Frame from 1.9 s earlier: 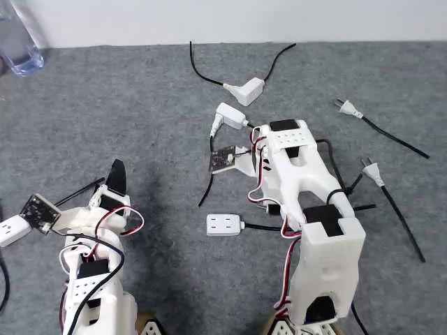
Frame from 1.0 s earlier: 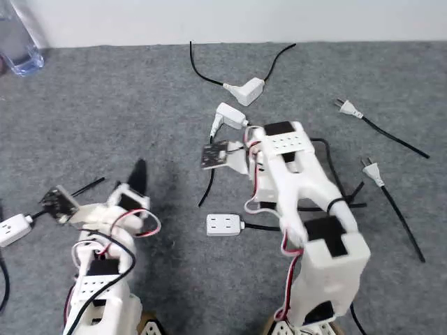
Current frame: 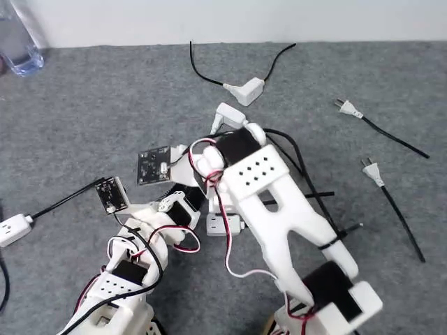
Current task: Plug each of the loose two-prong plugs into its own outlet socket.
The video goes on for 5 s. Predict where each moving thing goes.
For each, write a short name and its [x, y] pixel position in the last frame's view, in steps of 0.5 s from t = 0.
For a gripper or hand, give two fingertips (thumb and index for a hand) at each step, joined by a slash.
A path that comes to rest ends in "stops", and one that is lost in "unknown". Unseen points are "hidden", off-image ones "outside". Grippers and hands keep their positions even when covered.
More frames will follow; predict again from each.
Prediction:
white two-prong plug with black cord: [253, 207] [250, 197] [247, 188] [246, 183] [244, 183] [242, 184] [238, 189] [234, 194] [231, 196] [228, 199] [226, 200]
left robot gripper: [179, 178]/[205, 171] [179, 178]/[205, 171] [179, 178]/[205, 171] [179, 178]/[205, 171] [179, 178]/[205, 171] [158, 172]/[184, 160] [124, 182]/[152, 167] [103, 191]/[133, 174] stops
right robot gripper: [230, 205]/[233, 218] [229, 202]/[234, 213] [228, 199]/[235, 209] [227, 197]/[235, 207] [225, 197]/[234, 207] [224, 198]/[232, 207] [222, 202]/[230, 212] [220, 207]/[227, 217] [219, 209]/[225, 220] [218, 211]/[223, 223] [217, 213]/[222, 224]

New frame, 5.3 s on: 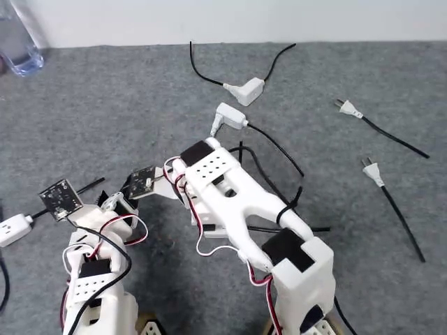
white two-prong plug with black cord: [224, 201] [222, 201] [222, 201] [222, 203] [224, 208] [235, 209] [250, 191] [264, 157] [269, 117] [258, 114] [251, 118]
white outlet socket with black cord: [240, 228] [239, 227] [239, 227] [239, 230] [239, 232] [246, 232] [253, 207] [259, 164] [264, 122] [254, 116] [252, 119]
right robot gripper: [216, 214]/[221, 225] [214, 214]/[220, 225] [214, 214]/[219, 225] [214, 216]/[220, 228] [215, 220]/[221, 232] [224, 221]/[230, 232] [234, 197]/[240, 208] [244, 155]/[249, 166] [250, 109]/[254, 120] [241, 105]/[247, 115] [239, 105]/[276, 75]
human hand: outside outside outside outside outside outside outside outside outside [252, 331]/[244, 302] [266, 333]/[260, 317]

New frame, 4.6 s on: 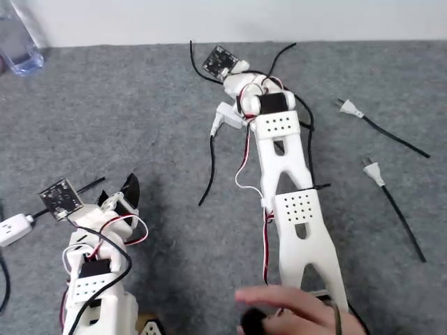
white two-prong plug with black cord: [256, 115] [250, 119] [241, 117] [231, 143] [221, 169] stops
white outlet socket with black cord: [252, 117] [251, 119] [252, 124] [252, 136] [251, 147] stops
left robot gripper: [103, 191]/[133, 174] [103, 191]/[133, 174] [103, 191]/[133, 174] [103, 191]/[133, 174] [103, 191]/[133, 174] [103, 191]/[133, 174] [103, 191]/[133, 174] [103, 192]/[132, 175] [86, 202]/[112, 185] [36, 228]/[56, 231] [9, 236]/[25, 256]
right robot gripper: [240, 105]/[245, 116] [239, 105]/[284, 64] [249, 94]/[305, 49] [250, 91]/[305, 39] [250, 87]/[305, 30] [255, 119]/[307, 81] [266, 177]/[312, 145] [274, 223]/[317, 195] [276, 239]/[316, 217] [276, 240]/[314, 222] [276, 239]/[314, 222]
human hand: [240, 330]/[236, 295] [272, 334]/[265, 322] outside outside outside outside outside outside outside outside outside

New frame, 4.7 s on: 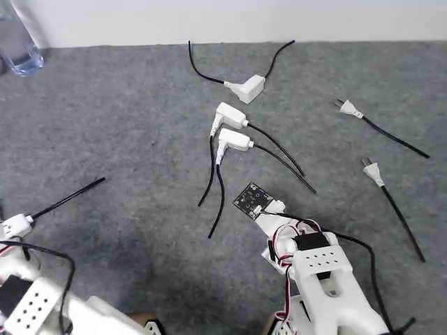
white outlet socket with black cord: [27, 221] [27, 221] [27, 221] [27, 221] [27, 221] [25, 221] [71, 215] [117, 210] [196, 213] [228, 222] [231, 231]
left robot gripper: [10, 241]/[28, 257] [8, 234]/[24, 255] [5, 226]/[19, 253] [6, 221]/[19, 248] [8, 221]/[19, 241] [7, 221]/[17, 239] [52, 211]/[58, 232] [98, 202]/[100, 225] [175, 204]/[177, 227] [207, 214]/[210, 236] [210, 225]/[214, 247]
right robot gripper: [276, 239]/[314, 222] [276, 239]/[314, 222] [276, 239]/[314, 222] [276, 239]/[314, 222] [276, 239]/[314, 222] [276, 239]/[314, 222] [292, 232]/[326, 221] [309, 225]/[339, 221] [328, 223]/[351, 223] [335, 222]/[356, 223] [336, 222]/[357, 223]

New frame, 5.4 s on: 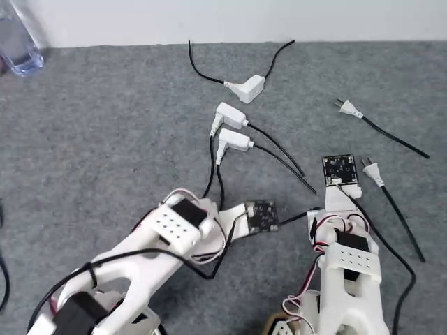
white outlet socket with black cord: [234, 239] [236, 252] [225, 250] [221, 252] [220, 253] [221, 254] [200, 264] [196, 251] [192, 239] [194, 241] [203, 231]
left robot gripper: [212, 234]/[218, 255] [214, 249]/[223, 269] [204, 253]/[219, 278] [200, 255]/[215, 281] [196, 259]/[213, 281] [199, 258]/[212, 280] [182, 258]/[187, 280] [177, 244]/[179, 266] [173, 232]/[175, 254] [175, 234]/[177, 256] [184, 223]/[187, 246]

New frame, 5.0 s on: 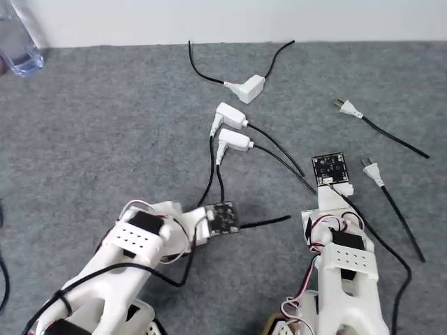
white outlet socket with black cord: [203, 231] [211, 218] [205, 210] [216, 223] [216, 230] stops
left robot gripper: [184, 223]/[187, 246] [193, 209]/[194, 232] [186, 200]/[187, 223] [197, 214]/[198, 237] [196, 221]/[193, 258] [197, 197]/[198, 232] [146, 162]/[183, 173] [104, 188]/[149, 188] [104, 215]/[141, 217] [112, 225]/[146, 230] [113, 225]/[147, 230]
right robot gripper: [330, 221]/[351, 221] [330, 220]/[351, 220] [330, 219]/[352, 219] [330, 219]/[352, 219] [330, 219]/[352, 219] [330, 219]/[352, 219] [345, 218]/[366, 220] [362, 215]/[382, 220] [390, 181]/[410, 187] [420, 136]/[442, 143] [414, 138]/[435, 144]

